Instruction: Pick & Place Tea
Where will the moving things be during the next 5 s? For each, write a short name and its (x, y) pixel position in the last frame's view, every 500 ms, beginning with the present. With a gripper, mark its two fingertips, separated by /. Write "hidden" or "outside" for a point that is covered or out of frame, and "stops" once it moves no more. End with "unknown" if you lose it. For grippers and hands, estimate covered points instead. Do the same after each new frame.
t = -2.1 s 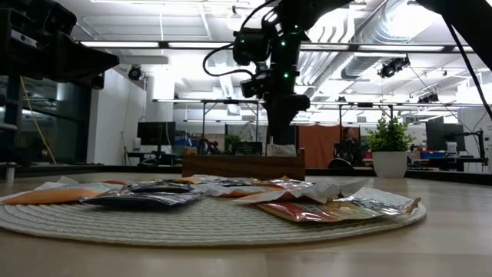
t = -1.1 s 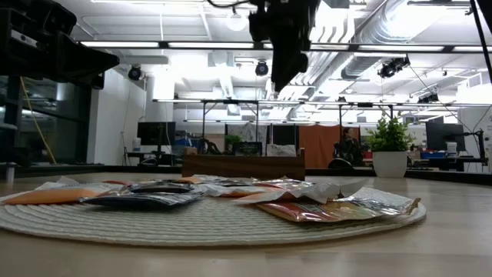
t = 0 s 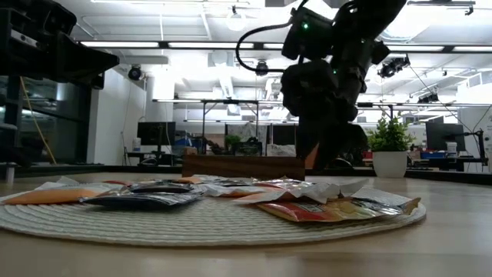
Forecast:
yellow tea packet: (283, 185) (269, 185) stops
red and yellow tea packet: (338, 209) (320, 209) stops
white and orange tea packet: (301, 192) (285, 193) (280, 193) stops
round woven placemat: (208, 212) (193, 214) stops
robot's right gripper: (299, 161)/(314, 174) (279, 174)/(297, 186) (272, 169)/(290, 182) (270, 170)/(288, 182) (285, 168)/(281, 166) (294, 165)/(270, 157) (287, 173)/(264, 161) (294, 180)/(262, 162) (301, 174)/(265, 158) (299, 184)/(261, 172) (304, 191)/(262, 182)

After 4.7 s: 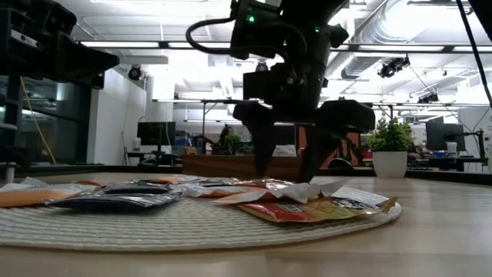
yellow tea packet: (265, 185) (267, 183) (256, 182) (256, 183) (248, 165) (238, 142) (225, 122) (206, 116) (203, 133) (205, 138) (210, 140)
robot's right gripper: (300, 187)/(260, 176) (305, 191)/(264, 183) (296, 190)/(272, 184) (284, 187)/(283, 187) (284, 173)/(284, 173) (267, 135)/(267, 135) (235, 105)/(235, 105) (216, 107)/(216, 107) (211, 122)/(211, 122) (222, 132)/(222, 132) (227, 136)/(227, 136)

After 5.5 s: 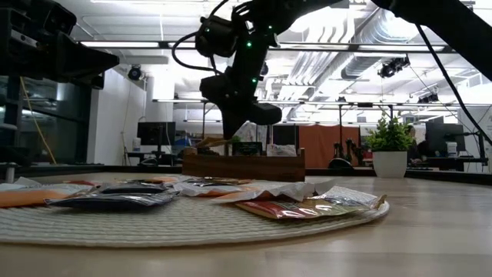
yellow tea packet: (214, 142) (207, 142) (207, 153) (208, 155) (208, 155) (208, 156) (208, 156) hidden hidden hidden hidden
robot's right gripper: (227, 138)/(227, 138) (223, 137)/(222, 137) (228, 139)/(226, 137) (224, 127)/(223, 125) (215, 122)/(215, 122) (215, 138)/(216, 138) (211, 157)/(211, 157) (206, 143)/(206, 143) (202, 101)/(202, 101) (216, 90)/(216, 90) (292, 101)/(292, 101)

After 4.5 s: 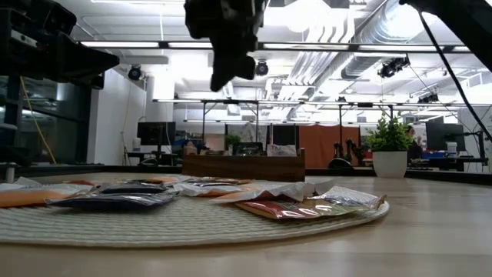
red and yellow tea packet: (309, 206) (309, 206) (309, 206) (309, 206) (309, 206) (308, 206) (300, 204) (291, 203) (286, 203) (280, 202) (298, 181)
white and orange tea packet: (274, 192) (274, 192) (274, 192) (274, 192) (274, 192) (274, 192) (269, 191) (263, 188) (259, 186) (255, 183) (246, 187)
round woven placemat: (184, 212) (184, 212) (184, 212) (184, 212) (184, 212) (184, 212) (180, 211) (177, 209) stops
robot's right gripper: (216, 90)/(216, 90) (292, 101)/(292, 101) (438, 125)/(440, 134) (387, 130)/(419, 176) (349, 143)/(389, 197) (352, 165)/(396, 224) (329, 164)/(370, 217) (333, 174)/(359, 208) (345, 190)/(357, 206) (348, 198)/(348, 199) (346, 162)/(346, 162)

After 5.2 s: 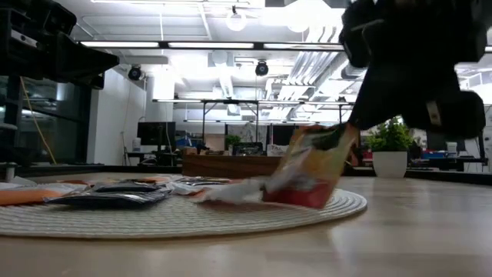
red and yellow tea packet: (311, 166) (300, 99) (260, 97) (224, 104) (206, 120) (208, 128) (210, 136) (212, 145) (213, 153) (213, 159) (213, 161)
robot's right gripper: (357, 127)/(357, 127) (333, 72)/(333, 72) (282, 70)/(282, 70) (237, 92)/(237, 92) (221, 110)/(221, 110) (222, 116)/(222, 116) (226, 129)/(226, 129) (227, 130)/(227, 130) (225, 143)/(225, 143) (224, 142)/(226, 141) (224, 125)/(231, 124)

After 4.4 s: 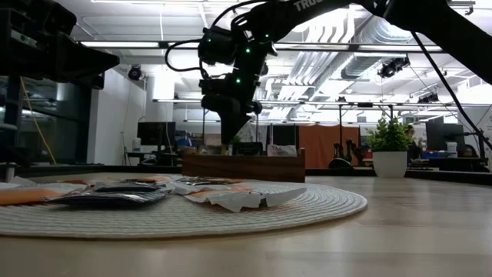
robot's right gripper: (224, 142)/(225, 141) (223, 133)/(229, 131) (250, 91)/(259, 96) (331, 62)/(334, 74) (450, 50)/(443, 91) (338, 53)/(346, 93) (336, 86)/(345, 112) (354, 100)/(359, 125) (360, 73)/(361, 81) (366, 70)/(366, 71) (381, 71)/(381, 72)

